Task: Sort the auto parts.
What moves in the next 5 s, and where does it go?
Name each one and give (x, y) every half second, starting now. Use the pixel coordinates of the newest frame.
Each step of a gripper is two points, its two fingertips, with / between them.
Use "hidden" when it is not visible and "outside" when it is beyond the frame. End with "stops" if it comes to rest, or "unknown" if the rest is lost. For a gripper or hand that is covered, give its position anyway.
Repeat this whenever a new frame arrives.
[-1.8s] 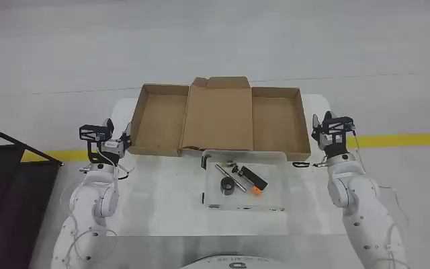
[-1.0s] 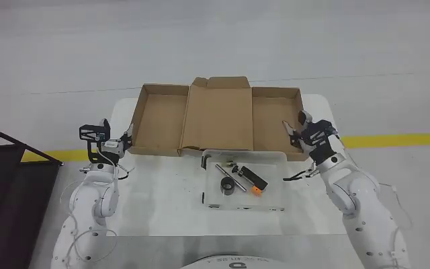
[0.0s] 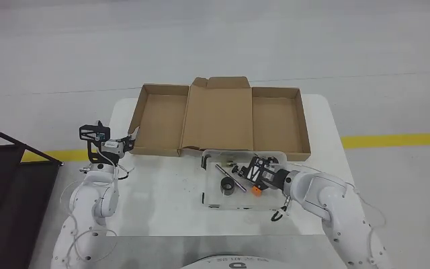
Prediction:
black and orange switch: (251, 179) (251, 179) (254, 171) (265, 142) (273, 121) (271, 131) stops
right gripper: (241, 175)/(263, 159) (246, 180)/(257, 171) (244, 169)/(250, 161) (257, 140)/(264, 133) (266, 120)/(275, 114) (261, 131)/(275, 122) (249, 154)/(268, 132) (238, 178)/(247, 157) (233, 184)/(239, 167) (231, 185)/(234, 173) (228, 186)/(230, 179)

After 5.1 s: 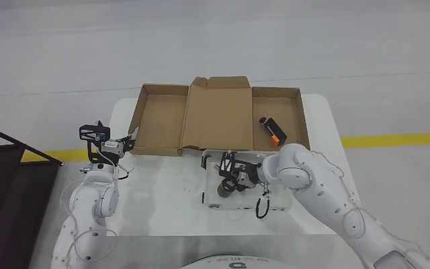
dark metal sleeve: (226, 188) (227, 181) (222, 167) (213, 149) (184, 130) (166, 119) (170, 127) stops
left gripper: (99, 121)/(138, 127) (99, 121)/(138, 127) (99, 121)/(138, 127) (100, 120)/(140, 127) (84, 121)/(123, 123) (60, 124)/(101, 120) stops
right gripper: (227, 186)/(229, 180) (229, 177)/(229, 170) (229, 162)/(227, 154) (222, 144)/(221, 136) (191, 125)/(191, 118) (169, 115)/(171, 109) (167, 128)/(170, 122) (158, 128)/(176, 114) (169, 98)/(185, 74) (217, 132)/(228, 99) (225, 148)/(239, 114)

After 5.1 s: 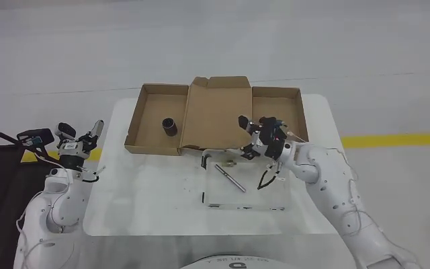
black and orange switch: (273, 132) (273, 132) (273, 132) (273, 132) (274, 131) (277, 119) (279, 109) stops
silver metal rod: (230, 178) (230, 178) (230, 178) (232, 175) (234, 175) (241, 145) (247, 121) (247, 124) (243, 141) (233, 169) (233, 177)
small brass-colored fitting: (228, 163) (228, 163) (228, 163) hidden hidden hidden (237, 138) (238, 132) (239, 134) (236, 199) (233, 210)
clear plastic bin: (245, 180) (245, 180) (245, 180) (245, 179) (245, 179) (248, 160) (251, 145) (251, 144) (251, 144) (247, 195) (247, 204)
open cardboard box: (183, 118) (183, 118) (183, 118) (183, 118) (183, 117) (179, 114) (176, 112) stops
open cardboard box: (245, 119) (245, 119) (245, 119) (245, 119) (246, 118) (253, 105) (259, 94) stops
right gripper: (225, 150)/(240, 117) (226, 171)/(236, 152) (228, 184)/(239, 167) (230, 178)/(234, 172) (232, 176)/(235, 171) (236, 145)/(239, 140) (239, 119)/(242, 115) (238, 122)/(241, 117) (235, 139)/(237, 134) (233, 170)/(236, 157) (235, 183)/(237, 166)

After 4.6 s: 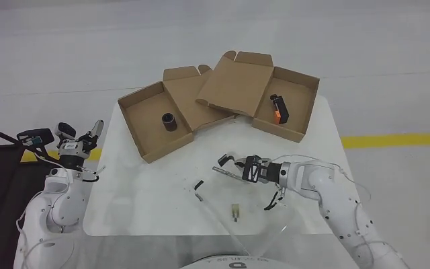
silver metal rod: (231, 175) (233, 178) (235, 181) (235, 182) (234, 183) (232, 177) (240, 144) (252, 104) (266, 90) hidden (266, 112)
small brass-colored fitting: (236, 213) (232, 209) (229, 206) (237, 204) (251, 204) (264, 204) (268, 203) stops
right gripper: (233, 176)/(236, 162) (235, 184)/(238, 167) (237, 192)/(239, 171) (235, 190)/(240, 174) (234, 186)/(236, 180) (231, 179)/(233, 175) (240, 147)/(243, 142) (252, 109)/(256, 103) (265, 95)/(270, 91) (275, 102)/(281, 99) (271, 104)/(286, 98)

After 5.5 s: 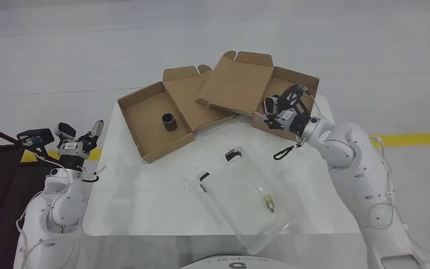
small brass-colored fitting: (269, 203) (269, 203) (270, 203) (273, 196) (275, 176) (265, 185) (257, 195) (257, 197) (257, 193) (258, 185) (260, 174)
clear plastic bin: (249, 200) (249, 200) (250, 199) (256, 191) (257, 183) (249, 180) (244, 178) stops
left gripper: (60, 124)/(101, 120) (60, 124)/(101, 120) (60, 124)/(101, 120) (60, 124)/(101, 120) (60, 124)/(101, 120) (60, 124)/(101, 120) (68, 122)/(109, 122) (103, 113)/(143, 130) (135, 114)/(172, 141) (207, 128)/(228, 162) (235, 139)/(249, 172)
right gripper: (254, 113)/(269, 98) (252, 141)/(271, 110) (252, 164)/(263, 138) (251, 156)/(254, 150) (236, 153)/(239, 147) (252, 143)/(266, 122) (274, 130)/(300, 99) (292, 119)/(322, 95) (303, 113)/(333, 95) (324, 109)/(355, 99) (328, 108)/(359, 100)

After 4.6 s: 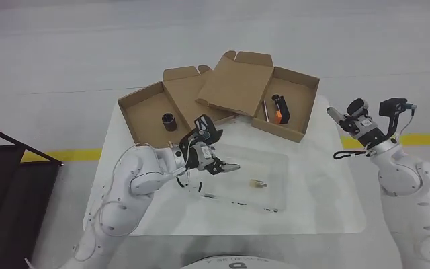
small brass-colored fitting: (258, 184) (260, 171) (262, 161) hidden hidden hidden hidden (268, 168) (261, 186) (259, 193) (261, 194)
clear plastic bin: (244, 178) (245, 175) (245, 172) (247, 166) (248, 159) (249, 155) (249, 153) (258, 172) stops
left gripper: (222, 131)/(239, 167) (238, 141)/(252, 174) (251, 148)/(262, 179) (252, 148)/(263, 178) (254, 147)/(264, 177) (255, 144)/(267, 174) (256, 140)/(271, 170) (272, 157)/(280, 190) (267, 154)/(275, 186) (266, 155)/(273, 188) (266, 159)/(271, 192)

